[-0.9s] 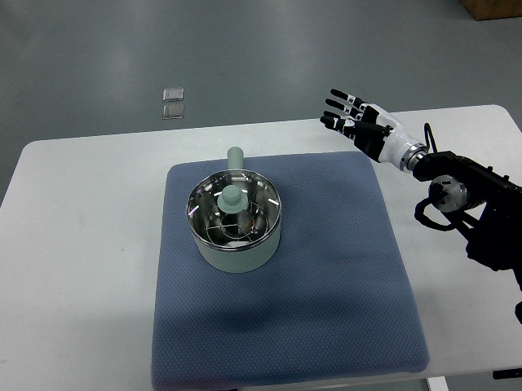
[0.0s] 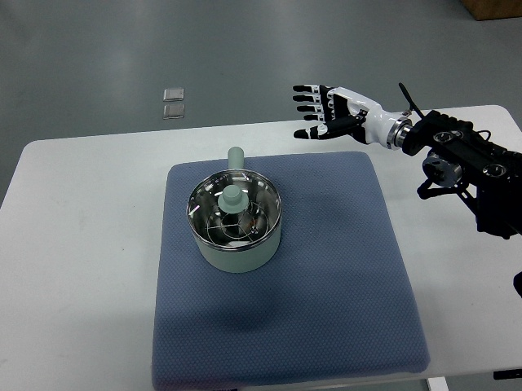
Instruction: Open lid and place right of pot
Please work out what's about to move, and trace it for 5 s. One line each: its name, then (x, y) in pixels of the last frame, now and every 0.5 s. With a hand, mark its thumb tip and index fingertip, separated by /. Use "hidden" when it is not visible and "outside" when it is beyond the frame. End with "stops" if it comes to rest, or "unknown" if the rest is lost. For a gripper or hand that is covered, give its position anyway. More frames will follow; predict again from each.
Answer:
glass lid with green knob: (234, 209) (234, 209) (234, 209) (234, 209) (234, 209) (234, 209) (234, 209) (234, 208) (233, 207) (235, 201) (255, 182)
black and white robot hand: (295, 134)/(294, 88) (268, 156)/(229, 106) (254, 192)/(194, 161) (245, 204)/(179, 178) (247, 201)/(189, 179) (247, 200)/(200, 183) (245, 201)/(204, 188) (242, 200)/(210, 192) (239, 199)/(214, 194) (242, 193)/(218, 189) (263, 172)/(239, 169)

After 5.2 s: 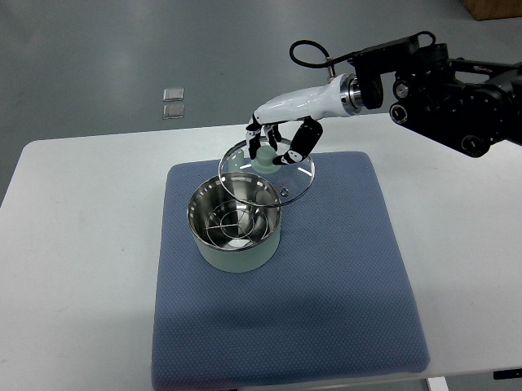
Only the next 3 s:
glass lid with green knob: (267, 172) (316, 183) (317, 193) (318, 204) (319, 211) stops
black and white robot hand: (275, 161)/(252, 157) (325, 173)/(304, 167) (327, 178)/(298, 154) (330, 184)/(292, 141) (331, 174)/(295, 124) (332, 142)/(314, 104) (333, 122)/(325, 91)

